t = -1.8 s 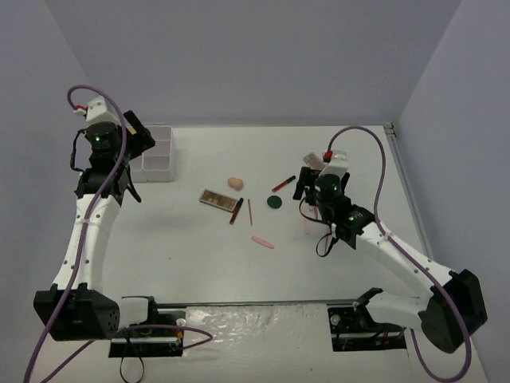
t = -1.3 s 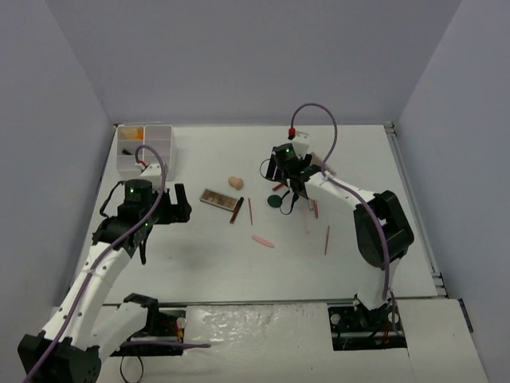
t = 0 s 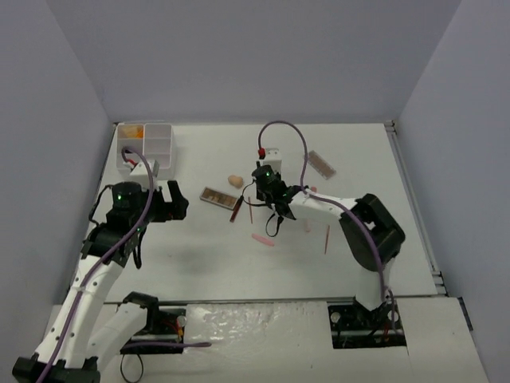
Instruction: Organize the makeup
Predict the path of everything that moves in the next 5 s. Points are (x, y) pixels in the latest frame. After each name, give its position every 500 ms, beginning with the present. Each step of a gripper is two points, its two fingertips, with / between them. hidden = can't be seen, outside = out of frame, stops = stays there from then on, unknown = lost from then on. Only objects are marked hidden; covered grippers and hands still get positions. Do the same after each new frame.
red lip gloss with black cap: (261, 174) (221, 190) (210, 195) (212, 193) (201, 188) (159, 164) (128, 145) hidden (131, 154) hidden hidden
robot's left gripper: (159, 203)/(186, 203) (178, 176)/(203, 172) (196, 177)/(212, 172) (211, 175)/(213, 175) (200, 173)/(204, 172) (133, 140)/(137, 138) (119, 136)/(122, 134) (120, 144)/(126, 139) (109, 144)/(128, 129) (126, 162)/(153, 152) (140, 206)/(168, 200)
robot's right gripper: (261, 189)/(264, 189) (220, 203)/(223, 200) (219, 208)/(221, 205) (219, 203)/(222, 200) (217, 212)/(240, 191) (262, 218)/(289, 202) (272, 216)/(300, 202) (271, 220)/(299, 206) (260, 218)/(286, 207) (239, 216)/(262, 212) (224, 219)/(243, 217)

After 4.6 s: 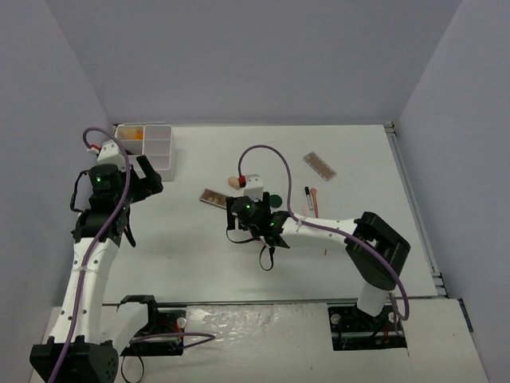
dark red lip gloss with black cap: hidden hidden hidden (241, 205) (240, 208) (238, 212) (237, 210) (177, 172) (131, 148) hidden hidden
robot's left gripper: (131, 186)/(158, 177) (140, 206)/(169, 200) (141, 206)/(171, 200) (161, 205)/(188, 199) (203, 197)/(226, 194) (230, 204)/(244, 203) (238, 198)/(242, 198) (165, 159)/(169, 158) (123, 140)/(126, 137) (121, 142)/(128, 135) (107, 136)/(125, 122)
robot's right gripper: (231, 216)/(253, 213) (226, 222)/(242, 220) (236, 219)/(239, 219) (245, 217)/(249, 217) (239, 223)/(242, 222) (240, 222)/(243, 220) (234, 226)/(255, 213) (259, 216)/(288, 207) (275, 218)/(305, 210) (276, 222)/(305, 214) (293, 207)/(321, 206)

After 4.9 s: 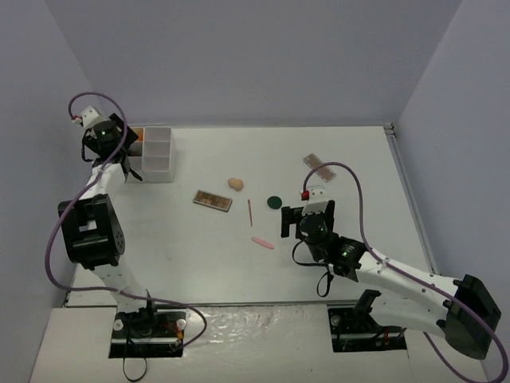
clear tube with black cap: hidden hidden hidden hidden (263, 180) (237, 188) (234, 191) (233, 195) (163, 164) (129, 143) hidden
robot's left gripper: (111, 144)/(128, 130) (140, 150)/(169, 141) (156, 207)/(184, 203) (157, 207)/(185, 203) (178, 200)/(203, 196) (217, 189)/(240, 189) (229, 180)/(237, 179) (234, 182)/(237, 181) (160, 150)/(164, 148) (116, 131)/(120, 129) (121, 136)/(125, 134)
robot's right gripper: (284, 216)/(313, 211) (307, 197)/(320, 198) (305, 202)/(312, 202) (304, 203)/(308, 203) (275, 194)/(279, 194) (239, 199)/(242, 197) (236, 203)/(239, 200) (230, 208)/(246, 195) (248, 212)/(274, 195) (267, 218)/(293, 203) (268, 216)/(295, 203)

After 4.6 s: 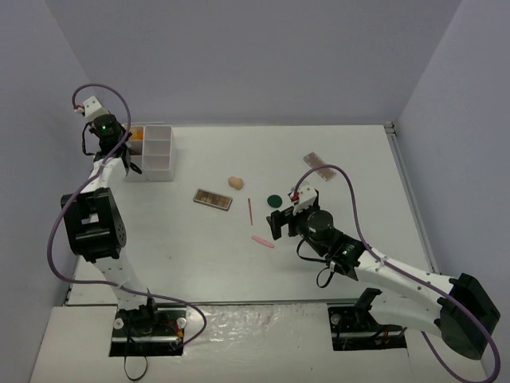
clear tube with black cap: (126, 140) hidden hidden hidden (132, 151) (132, 151) (132, 151) (132, 151) hidden hidden hidden
clear-cased nude eyeshadow palette: (320, 166) (320, 166) (320, 166) (320, 166) (319, 166) (316, 166) (308, 165) (284, 164) (245, 174) (237, 185) (238, 194)
robot's left gripper: (117, 130)/(120, 128) (119, 138)/(126, 132) (110, 142)/(131, 128) (134, 175)/(160, 162) (157, 211)/(184, 204) (159, 212)/(185, 205) (159, 211)/(185, 204) (164, 210)/(189, 202) (182, 180)/(202, 174) (207, 183)/(226, 179) (219, 185)/(230, 183)
robot's right gripper: (267, 217)/(293, 203) (268, 217)/(295, 203) (280, 194)/(310, 186) (316, 161)/(343, 160) (316, 170)/(339, 167) (310, 178)/(331, 172) (310, 177)/(321, 174) (288, 179)/(300, 173) (246, 203)/(257, 191) (241, 207)/(251, 193) (243, 212)/(252, 197)

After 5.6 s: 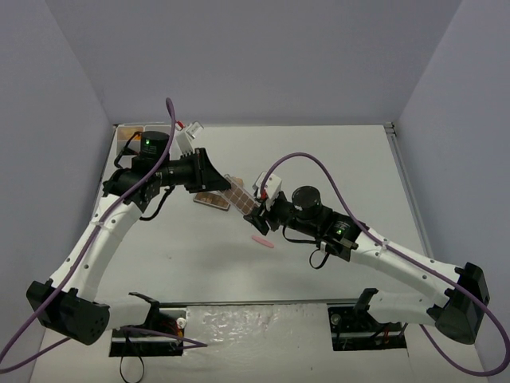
clear-cased nude eyeshadow palette: (240, 197) (232, 195) (204, 169) (162, 128) (157, 127) (159, 130) (158, 137) (158, 139) hidden (158, 139) (158, 139)
robot's left gripper: (228, 187)/(231, 186) (223, 186)/(226, 187) (204, 161)/(207, 164) (160, 121)/(163, 124) (157, 124)/(159, 128) (159, 127)/(161, 130) (159, 129)/(165, 139) (142, 111)/(160, 117) (168, 160)/(193, 148) (184, 197)/(203, 175) (196, 203)/(210, 182)
robot's right gripper: (244, 215)/(253, 201) (243, 225)/(259, 198) (257, 223)/(278, 198) (257, 221)/(280, 201) (253, 223)/(275, 202) (251, 226)/(272, 205) (251, 228)/(271, 207) (251, 229)/(271, 209) (254, 227)/(276, 208) (257, 225)/(279, 208) (258, 223)/(281, 206)

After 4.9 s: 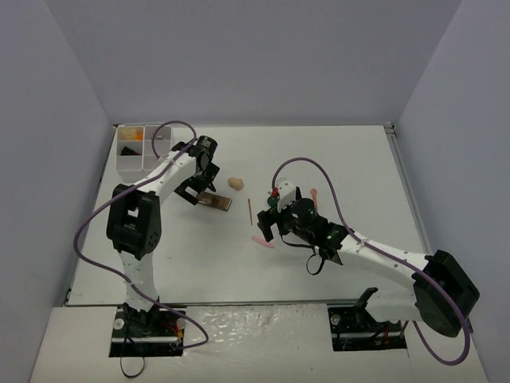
dark-rimmed brown eyeshadow palette: (213, 199) (213, 199) (213, 199) (213, 199) (212, 202) (204, 195) (182, 158) (157, 124) (150, 118) (155, 127) (159, 134)
robot's left gripper: (195, 202)/(210, 181) (195, 209)/(206, 188) (193, 209)/(203, 189) (193, 209)/(202, 192) (195, 206)/(201, 195) (187, 201)/(195, 191) (161, 142)/(176, 134) (141, 107)/(156, 103) (131, 99)/(146, 95) (139, 103)/(154, 101) (146, 124)/(161, 122)

